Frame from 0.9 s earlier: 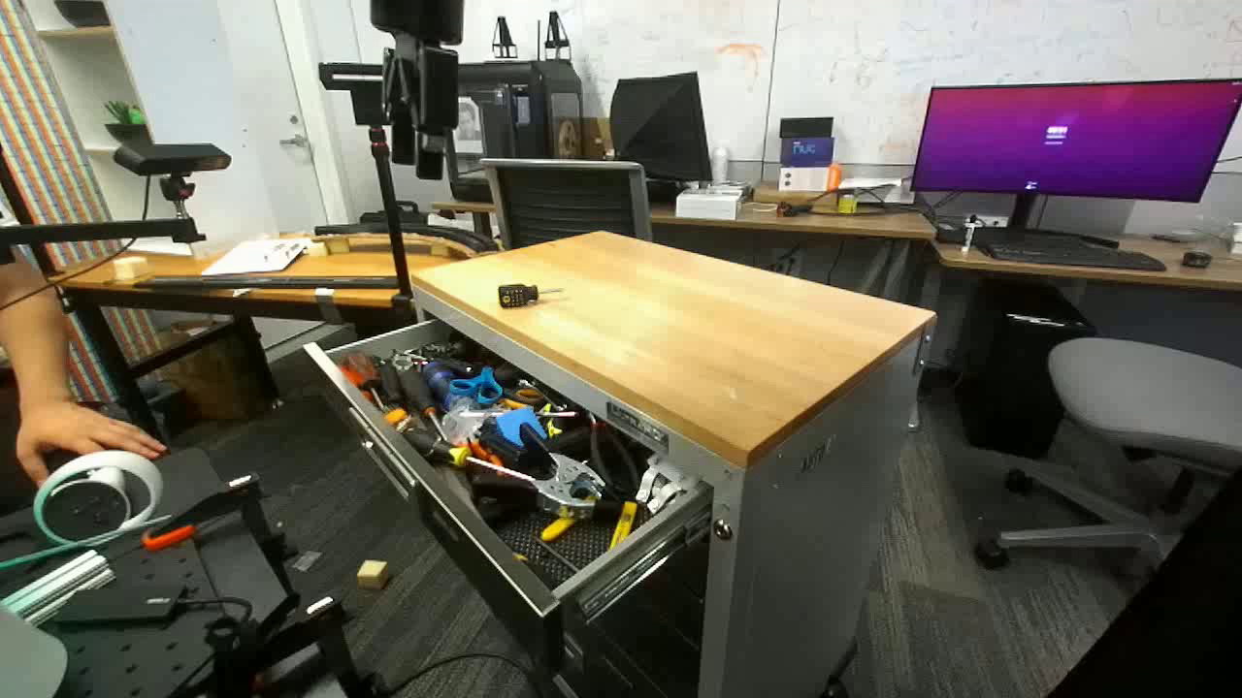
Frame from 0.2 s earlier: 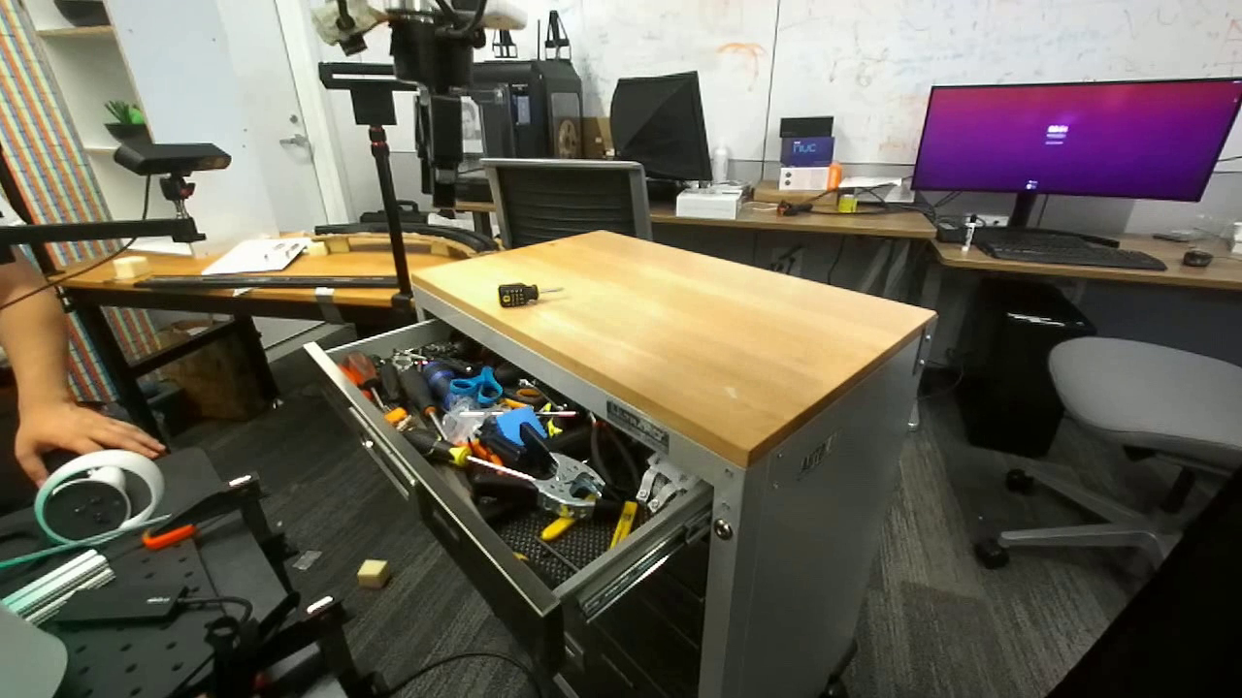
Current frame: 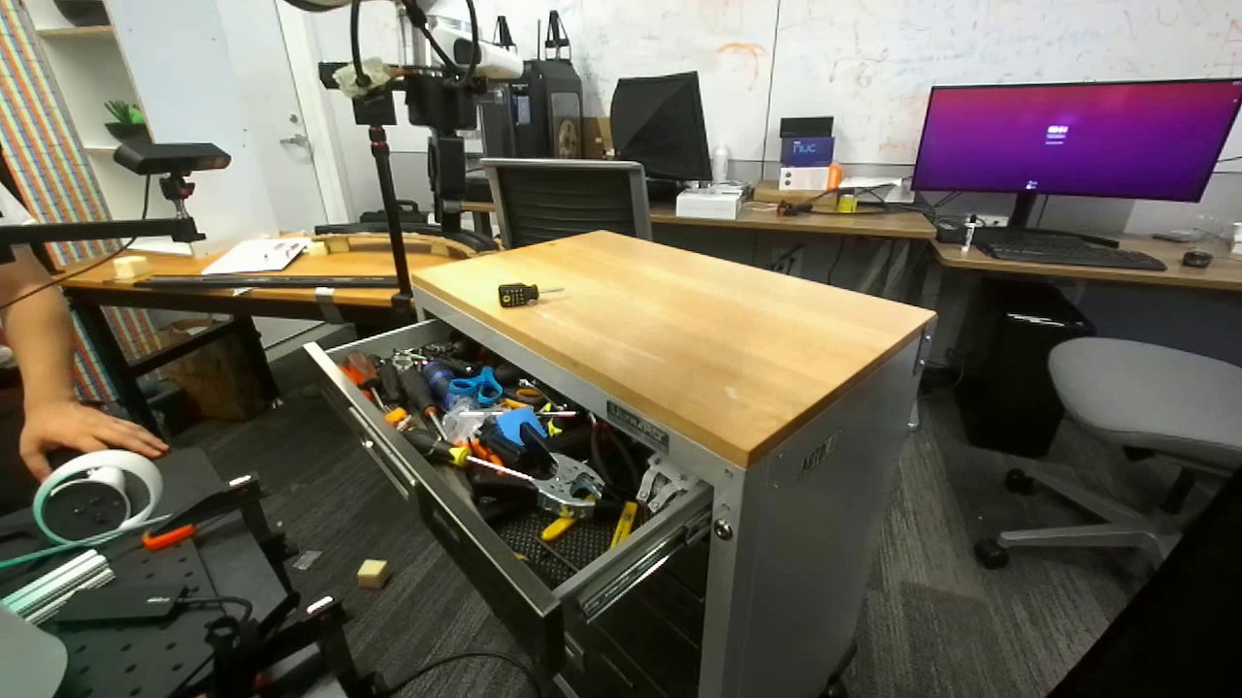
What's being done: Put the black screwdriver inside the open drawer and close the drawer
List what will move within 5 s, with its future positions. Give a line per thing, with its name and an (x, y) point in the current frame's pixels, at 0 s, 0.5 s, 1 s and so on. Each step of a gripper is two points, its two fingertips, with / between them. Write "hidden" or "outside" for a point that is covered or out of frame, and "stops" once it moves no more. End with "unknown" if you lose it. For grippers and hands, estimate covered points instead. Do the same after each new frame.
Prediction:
black stubby screwdriver: (526, 295) (526, 295) (526, 295) (527, 294) (529, 293) (517, 304) (464, 355) (428, 364) (408, 372) hidden hidden
black metal tool drawer: (501, 456) (501, 456) (501, 456) (501, 456) (501, 456) (501, 456) (501, 456) (501, 456) (502, 455) (504, 454) (524, 445)
gripper: (455, 235)/(446, 226) (508, 277)/(500, 268) (536, 290)/(528, 282) (518, 305)/(515, 296) (512, 307)/(511, 303) (504, 315)/(505, 313) (456, 356)/(461, 354) (435, 380)/(448, 370) (379, 403)/(393, 380) (354, 442)/(357, 429) (384, 430)/(384, 430)

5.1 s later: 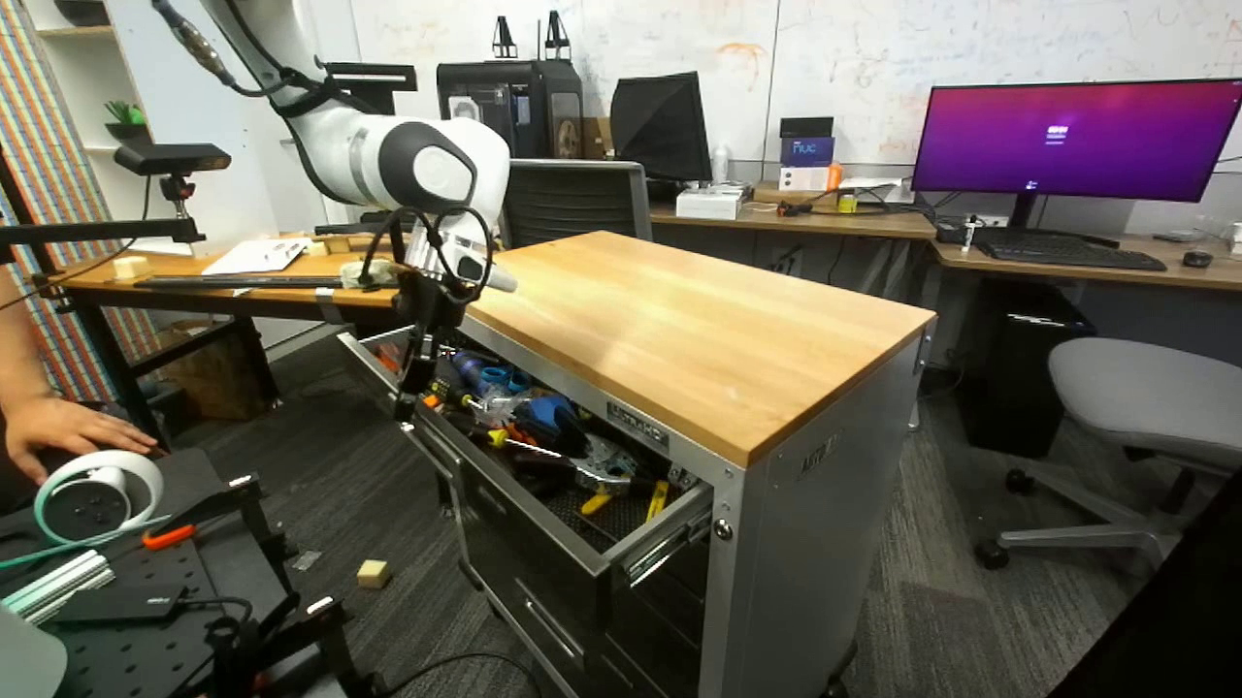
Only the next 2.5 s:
black metal tool drawer: (532, 442) (570, 422) (581, 417) (590, 412) stops
gripper: (402, 423)/(402, 423) (465, 402)/(465, 402) (485, 390)/(485, 390) (492, 381)/(492, 381) (480, 354)/(473, 350) (421, 252)/(394, 247)

